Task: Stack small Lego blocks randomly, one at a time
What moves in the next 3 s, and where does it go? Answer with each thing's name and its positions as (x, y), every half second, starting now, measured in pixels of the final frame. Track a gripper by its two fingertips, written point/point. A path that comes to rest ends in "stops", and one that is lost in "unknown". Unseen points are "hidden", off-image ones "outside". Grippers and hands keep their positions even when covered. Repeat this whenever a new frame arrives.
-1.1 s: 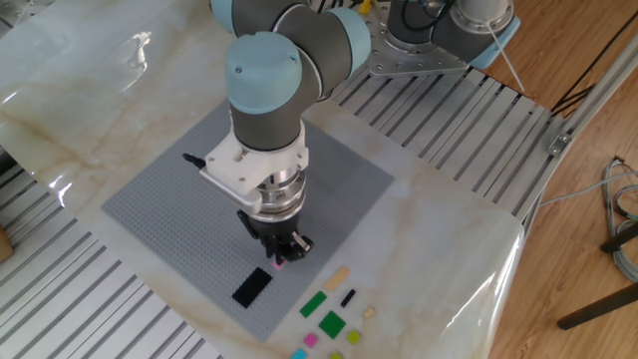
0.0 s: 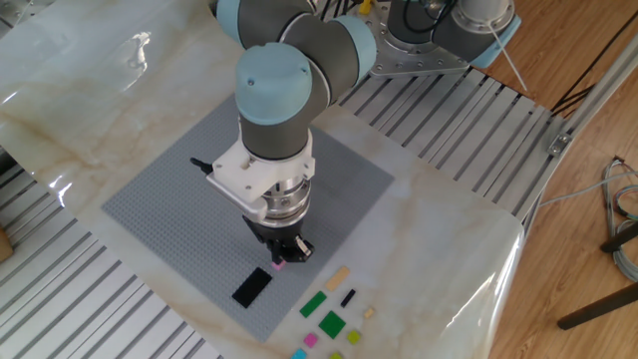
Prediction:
gripper: (279, 261)/(279, 261) (280, 258)/(279, 258) (288, 256)/(268, 241) (296, 264)/(263, 241) (294, 262)/(266, 245) (280, 249)/(278, 248) (276, 237)/(275, 237)

